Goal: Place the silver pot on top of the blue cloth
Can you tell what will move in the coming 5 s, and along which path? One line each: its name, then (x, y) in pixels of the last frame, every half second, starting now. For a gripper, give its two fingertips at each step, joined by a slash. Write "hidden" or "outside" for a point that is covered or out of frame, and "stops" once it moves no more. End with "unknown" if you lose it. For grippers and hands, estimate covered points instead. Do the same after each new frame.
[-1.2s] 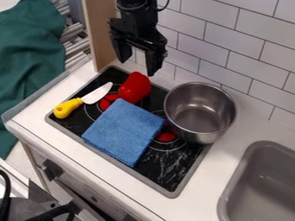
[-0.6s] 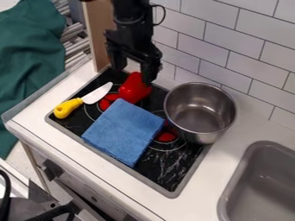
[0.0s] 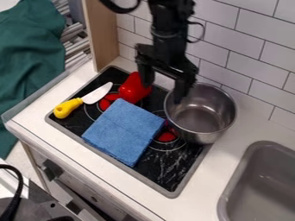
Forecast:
silver pot: (200, 113) (200, 113) (200, 113) (203, 110) (204, 88) (165, 73) (126, 79) (115, 91) (118, 103) (117, 111) (116, 116)
black robot gripper: (146, 88)/(177, 103) (163, 93)/(195, 105) (166, 91)/(195, 101) (174, 103)/(183, 107) (169, 83)/(175, 86) (129, 67)/(136, 70) (89, 74)/(95, 77) (77, 87)/(84, 90) (82, 98)/(88, 101) (82, 101)/(92, 105) (80, 98)/(97, 105)

